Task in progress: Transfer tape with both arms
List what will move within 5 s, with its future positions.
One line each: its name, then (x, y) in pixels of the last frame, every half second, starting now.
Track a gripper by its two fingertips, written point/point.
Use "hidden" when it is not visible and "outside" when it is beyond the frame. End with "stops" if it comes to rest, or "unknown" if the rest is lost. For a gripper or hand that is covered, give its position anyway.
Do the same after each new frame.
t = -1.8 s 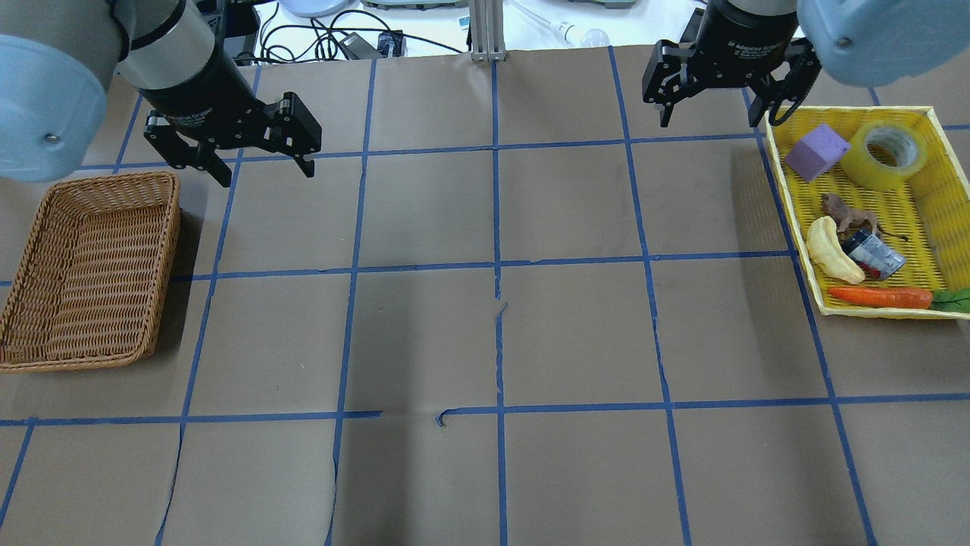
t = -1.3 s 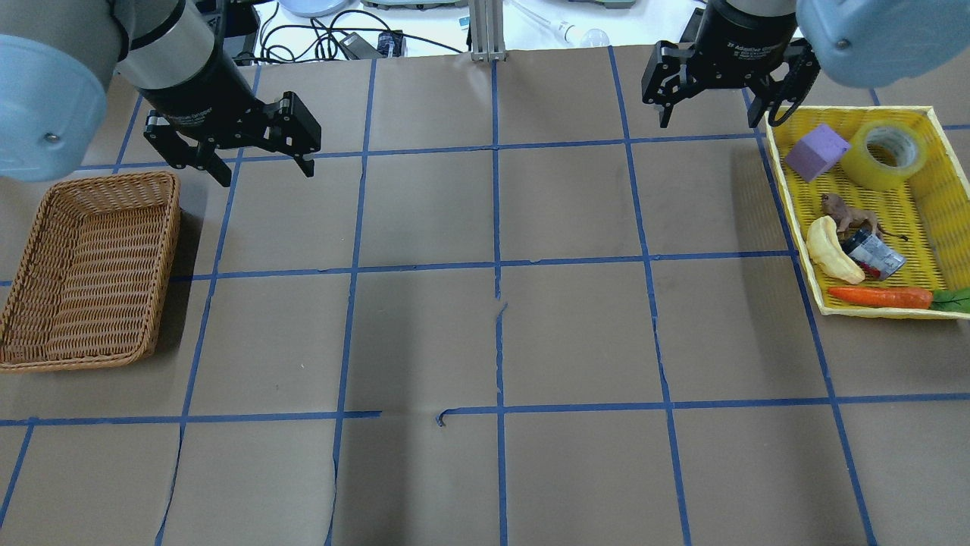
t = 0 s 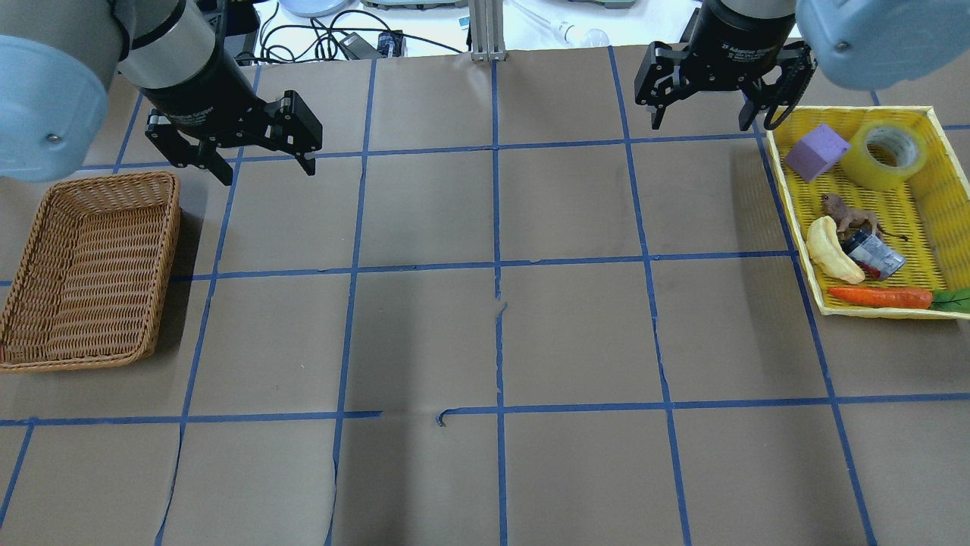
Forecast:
yellow tape roll: (884, 155) (884, 155) (884, 155) (884, 155) (884, 155) (884, 155) (884, 155) (888, 148) (840, 132) (733, 111) (637, 103)
robot's right gripper: (658, 123)/(739, 124) (658, 120)/(737, 122) (660, 112)/(740, 114) (763, 88)/(827, 78) (865, 101)/(912, 81) (886, 131)/(929, 111) (896, 142)/(935, 122) (909, 136)/(918, 130) (937, 101)/(947, 95) (833, 54)/(844, 48) (633, 99)/(644, 97)

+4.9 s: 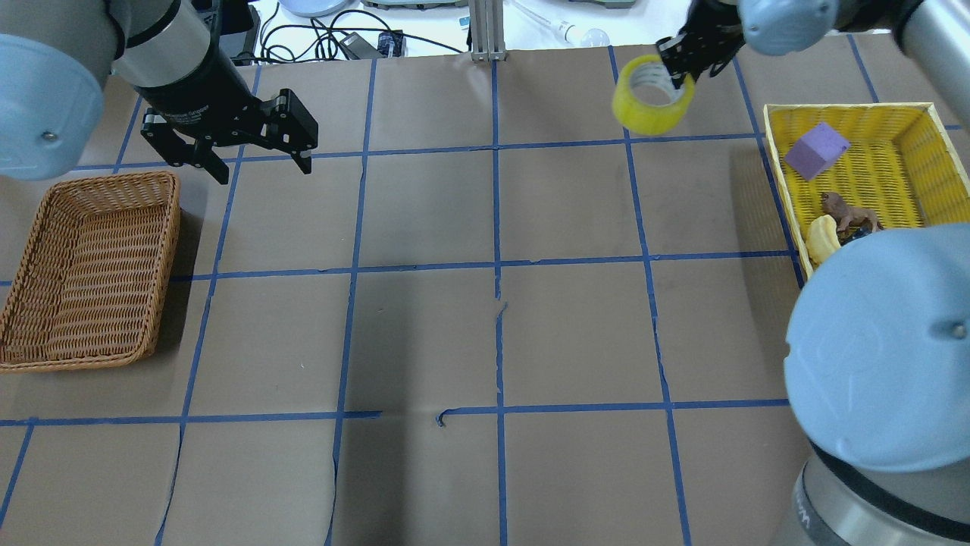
yellow tape roll: (653, 96) (590, 123) (527, 150) (497, 165) (499, 168) (499, 168) (499, 168) (499, 168) (500, 168) (502, 166) (456, 154)
robot's left gripper: (231, 178)/(306, 168) (229, 178)/(305, 167) (227, 177)/(303, 166) (227, 178)/(303, 167) (232, 170)/(306, 159) (298, 155)/(359, 142) (389, 155)/(439, 144) (434, 165)/(478, 160) (453, 170)/(495, 163) (474, 170)/(490, 166) (445, 155)/(456, 152)
robot's right gripper: (677, 83)/(689, 80) (550, 140)/(561, 139) (526, 157)/(537, 156) (512, 154)/(531, 153) (523, 130)/(576, 123) (614, 125)/(684, 110) (659, 162)/(737, 146) (651, 153)/(729, 139) (643, 140)/(720, 129) stops

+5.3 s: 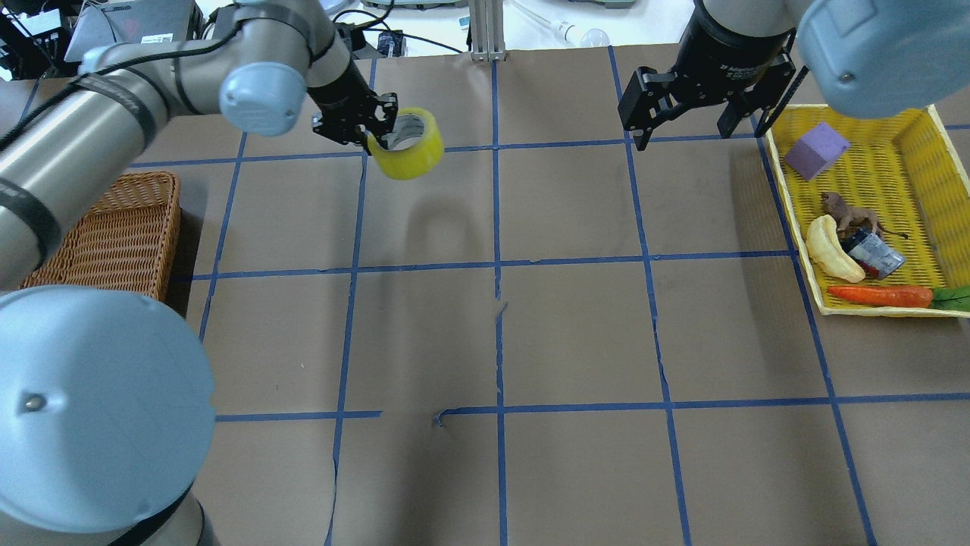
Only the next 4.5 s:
yellow tape roll: (405, 144) (241, 178) (86, 212) (68, 234) (86, 248) (88, 255) stops
robot's left gripper: (374, 150)/(385, 147) (212, 162)/(225, 160) (54, 209)/(66, 209) (35, 230)/(46, 231) (45, 227)/(57, 228) (22, 196)/(74, 199) (60, 169)/(125, 168) (173, 167)/(250, 164) (223, 174)/(301, 167) (227, 166)/(305, 159)

